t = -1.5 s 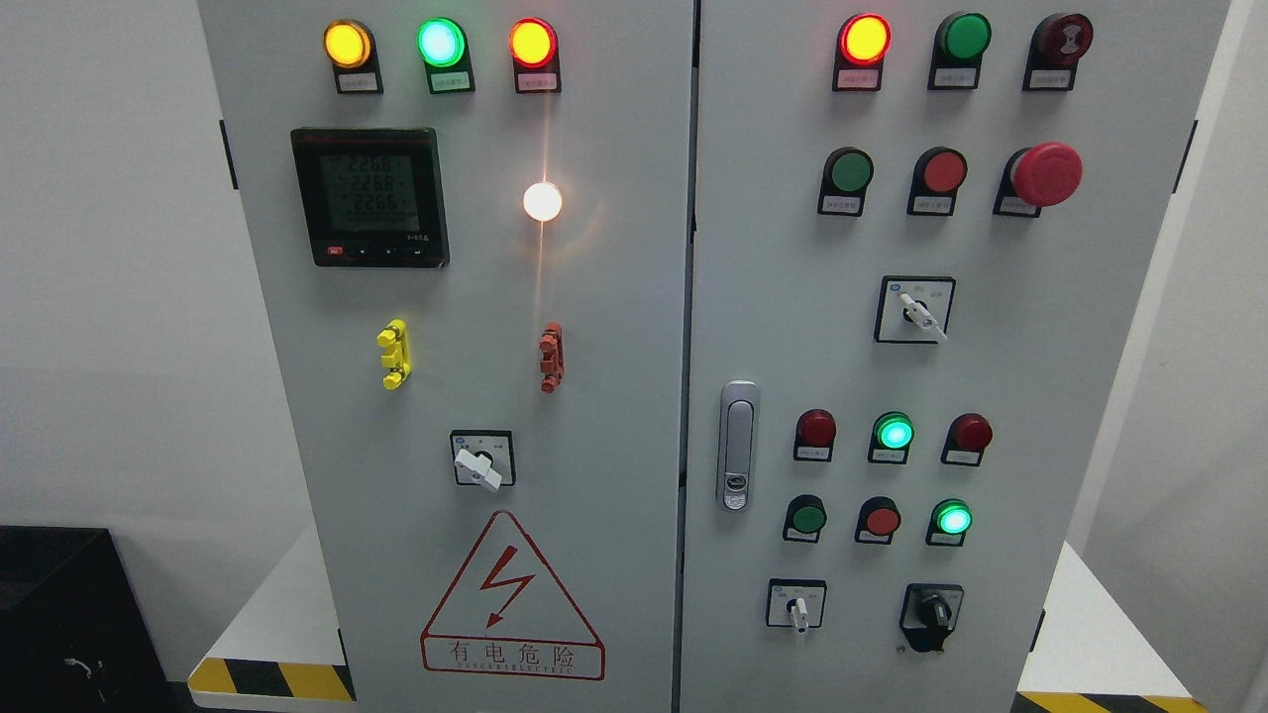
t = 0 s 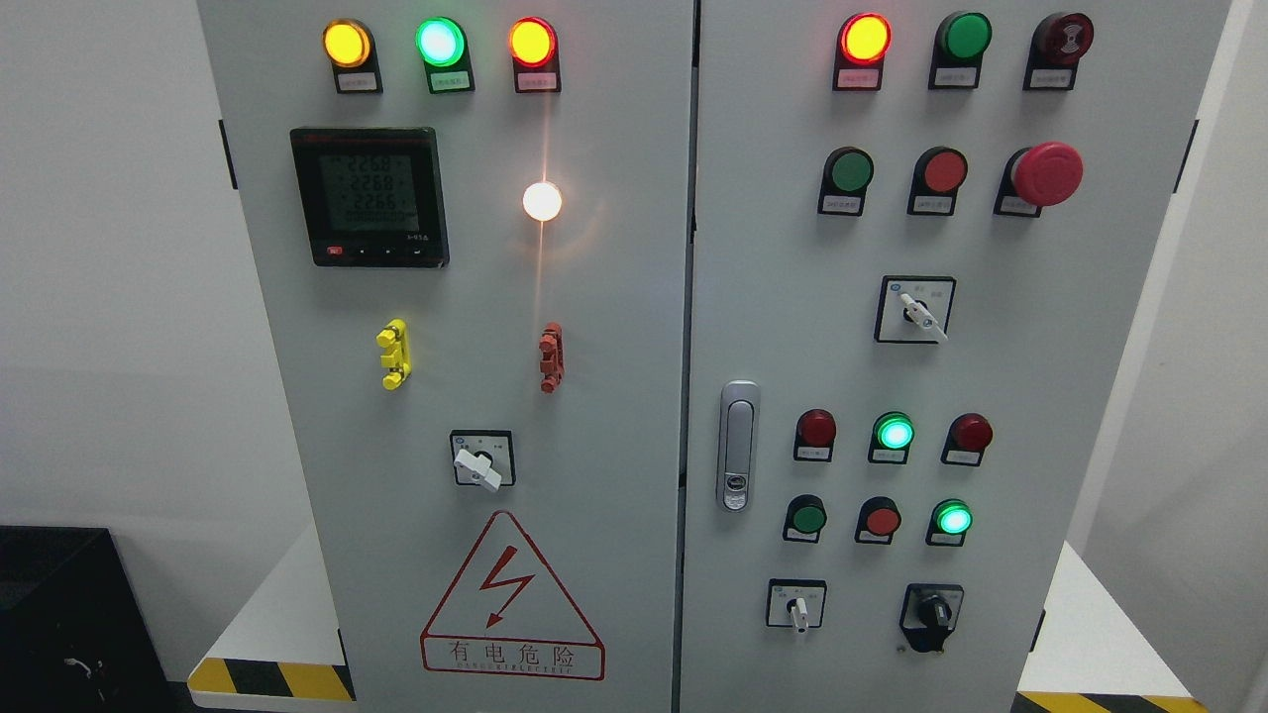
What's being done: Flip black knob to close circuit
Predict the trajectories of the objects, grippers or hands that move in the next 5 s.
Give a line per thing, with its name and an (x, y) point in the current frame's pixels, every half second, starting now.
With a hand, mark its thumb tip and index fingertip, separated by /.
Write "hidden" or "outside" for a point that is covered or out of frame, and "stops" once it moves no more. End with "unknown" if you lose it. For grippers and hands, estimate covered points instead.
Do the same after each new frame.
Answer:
right robot hand: outside outside outside outside outside outside (882, 693)/(961, 687) (891, 668)/(969, 662) (901, 650)/(978, 646) (908, 641)/(984, 639) (914, 636)/(990, 634)

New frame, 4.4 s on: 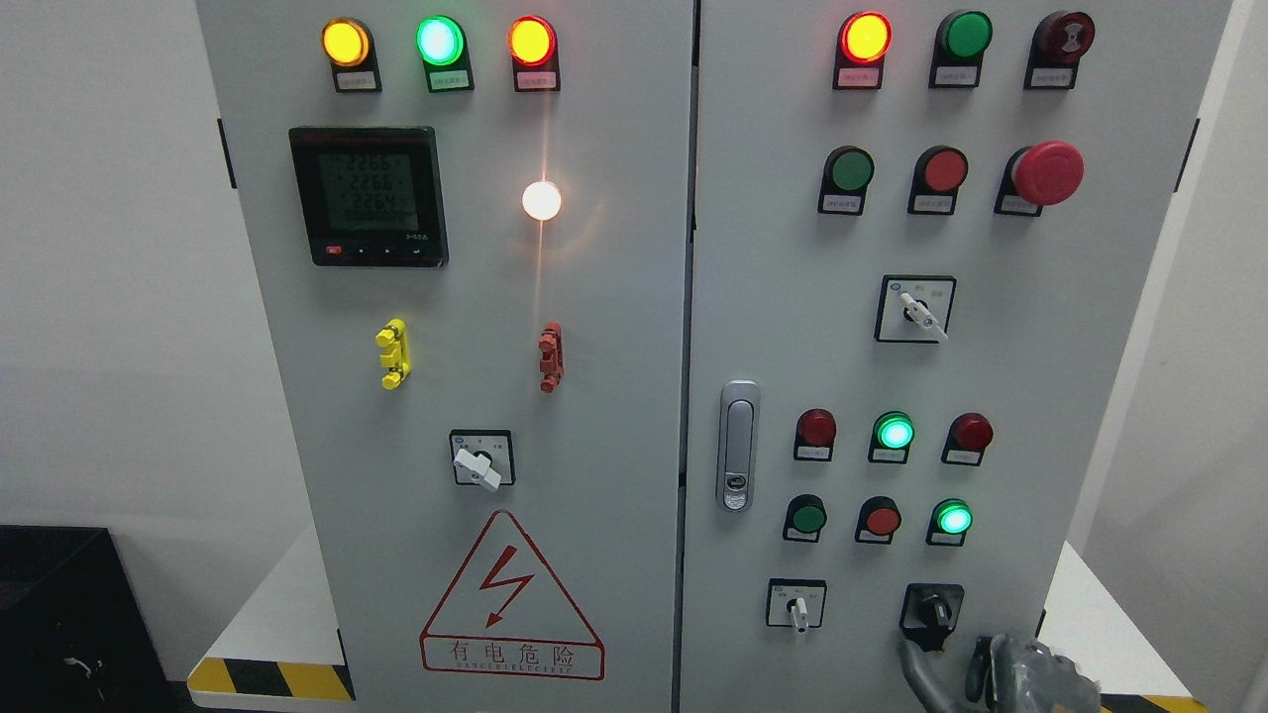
right robot hand: (907, 642)/(983, 640) (913, 636)/(989, 634) (919, 638)/(996, 636) (929, 640)/(1008, 638) (939, 642)/(1018, 636) (945, 642)/(1024, 636) (940, 641)/(1019, 636) (935, 640)/(1014, 636) (924, 643)/(999, 639) (906, 670)/(982, 663) outside

